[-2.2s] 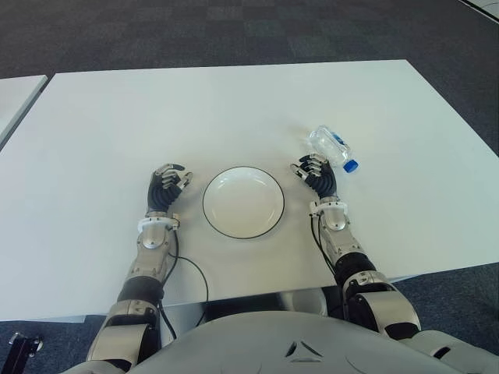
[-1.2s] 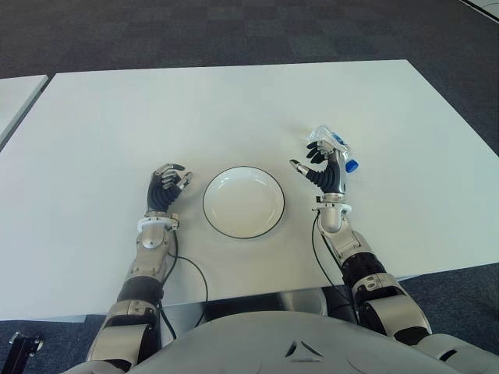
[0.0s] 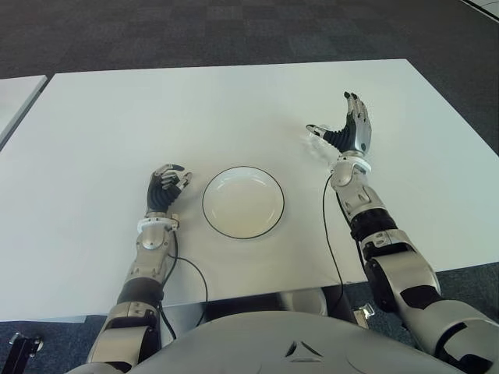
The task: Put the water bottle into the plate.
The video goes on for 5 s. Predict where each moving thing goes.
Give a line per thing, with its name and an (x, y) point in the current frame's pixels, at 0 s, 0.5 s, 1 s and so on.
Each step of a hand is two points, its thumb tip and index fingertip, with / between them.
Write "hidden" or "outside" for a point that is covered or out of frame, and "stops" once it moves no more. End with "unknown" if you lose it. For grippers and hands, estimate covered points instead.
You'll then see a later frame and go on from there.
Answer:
clear plastic water bottle with blue cap: (332, 147) (332, 147) (332, 147) (331, 146) (327, 146) (326, 146) (328, 144) (329, 143) (327, 139) (323, 125) (303, 114)
right robot hand: (306, 126)/(345, 93) (310, 137)/(343, 114) (311, 146)/(340, 126) (312, 154)/(338, 133) (310, 160)/(336, 135) (313, 160)/(342, 136) (313, 154)/(345, 136) (312, 153)/(344, 137) (309, 150)/(340, 139) (303, 135)/(336, 125) (283, 129)/(318, 110)

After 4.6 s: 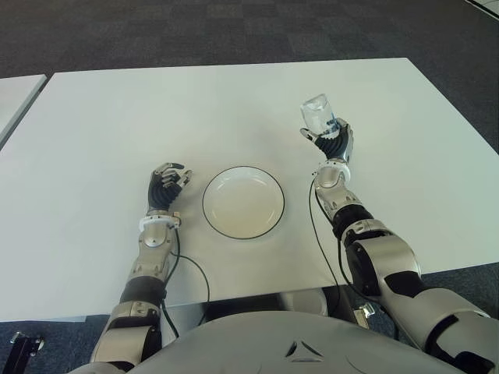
clear plastic water bottle with blue cap: (322, 121) (298, 112) (275, 136) (257, 159) (259, 175) (260, 185) (258, 190) (258, 192) (259, 197) (257, 210) (254, 216)
right robot hand: (301, 130)/(335, 120) (278, 129)/(313, 108) (263, 157)/(283, 125) (252, 181)/(259, 142) (258, 195)/(261, 156) (262, 205)/(258, 163) (262, 210)/(251, 164) (261, 211)/(249, 165) (248, 199)/(245, 157) (239, 187)/(241, 149) (237, 184)/(239, 145)

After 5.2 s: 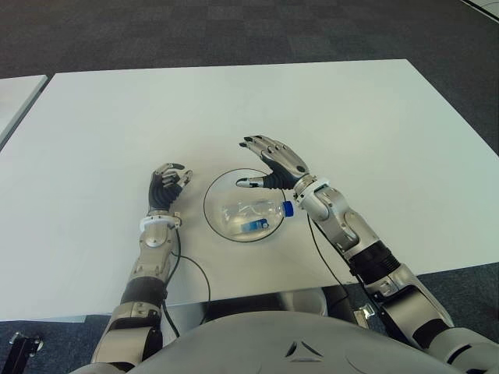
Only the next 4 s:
right robot hand: (236, 183)/(239, 144) (241, 177)/(251, 127) (262, 170)/(283, 119) (284, 166)/(310, 132) (293, 165)/(310, 145) (292, 171)/(305, 155) (299, 160)/(305, 153) (302, 157)/(305, 153) (303, 156)/(305, 153)

